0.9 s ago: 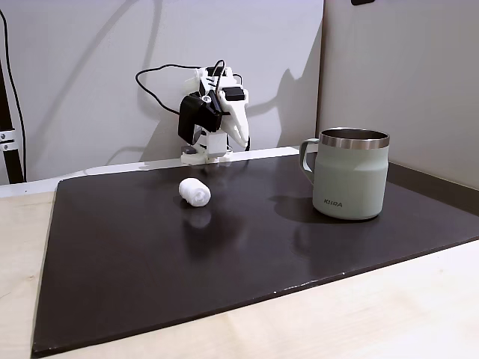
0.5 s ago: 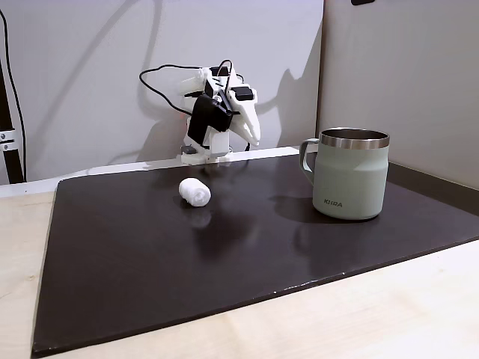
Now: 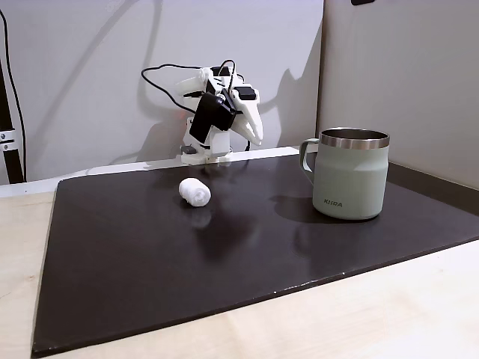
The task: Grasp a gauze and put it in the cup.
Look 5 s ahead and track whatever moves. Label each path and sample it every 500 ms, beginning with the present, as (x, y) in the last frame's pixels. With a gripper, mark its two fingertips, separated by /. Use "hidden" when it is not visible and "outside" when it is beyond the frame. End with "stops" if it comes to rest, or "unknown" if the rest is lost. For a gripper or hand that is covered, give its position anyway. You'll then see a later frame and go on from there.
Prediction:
white gauze roll: (195, 192) (195, 192) (195, 192) (195, 192) (195, 192) (195, 192) hidden hidden (200, 128) (238, 93) (292, 98)
white robot gripper: (258, 145)/(261, 142) (248, 122)/(252, 117) (215, 112)/(233, 108) (188, 130)/(224, 131) (183, 151)/(224, 150) (166, 175)/(208, 173) (180, 191)/(222, 192) (179, 172)/(210, 172) (190, 139)/(214, 137) (229, 108)/(252, 105) (283, 114)/(306, 110)

